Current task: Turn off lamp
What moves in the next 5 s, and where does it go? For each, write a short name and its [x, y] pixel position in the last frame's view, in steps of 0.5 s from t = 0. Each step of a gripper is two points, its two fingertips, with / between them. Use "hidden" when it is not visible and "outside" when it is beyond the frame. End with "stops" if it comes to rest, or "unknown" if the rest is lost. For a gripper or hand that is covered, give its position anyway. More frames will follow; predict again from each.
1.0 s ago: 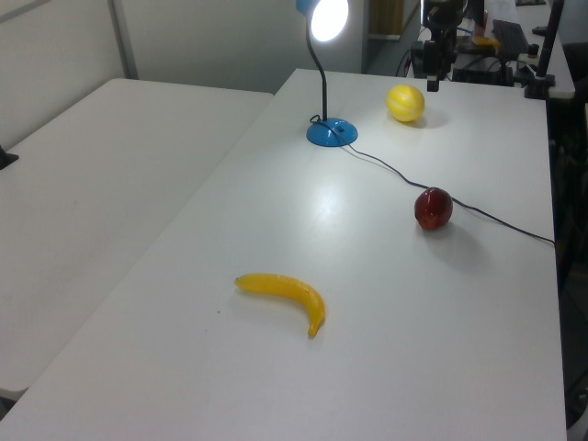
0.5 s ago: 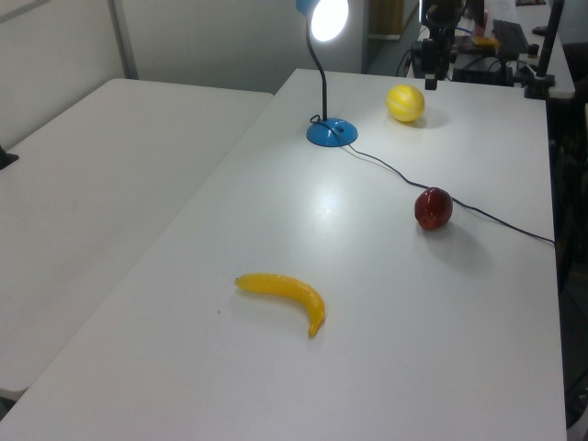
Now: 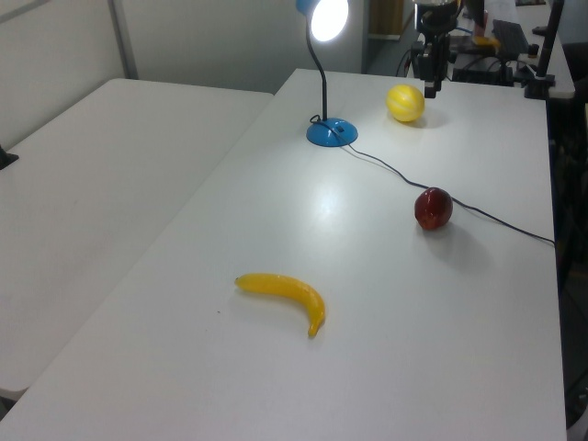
gripper: [435, 90]/[430, 97] [407, 96]/[407, 96] [377, 94]/[377, 94] [362, 99]/[362, 99] [347, 113]/[347, 113] [340, 122]/[340, 122] [336, 126]/[335, 126] [335, 127]/[335, 127] [336, 127]/[335, 127] [339, 131]/[338, 131] [341, 134]/[341, 134]

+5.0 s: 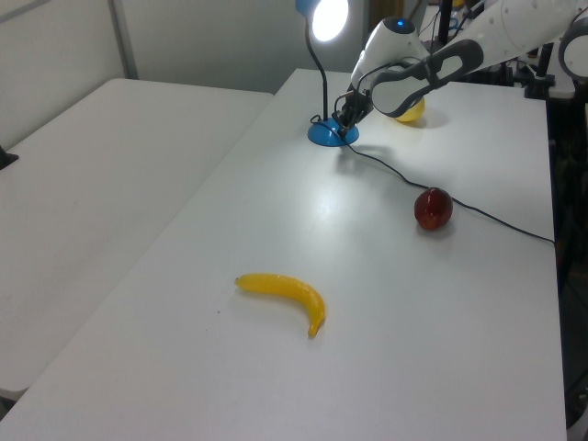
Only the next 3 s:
gripper: [341, 134]/[341, 134] [345, 131]/[345, 131] [348, 119]/[348, 119] [350, 126]/[350, 126] [350, 128]/[350, 128] [356, 135]/[355, 135] [374, 127]/[373, 128]

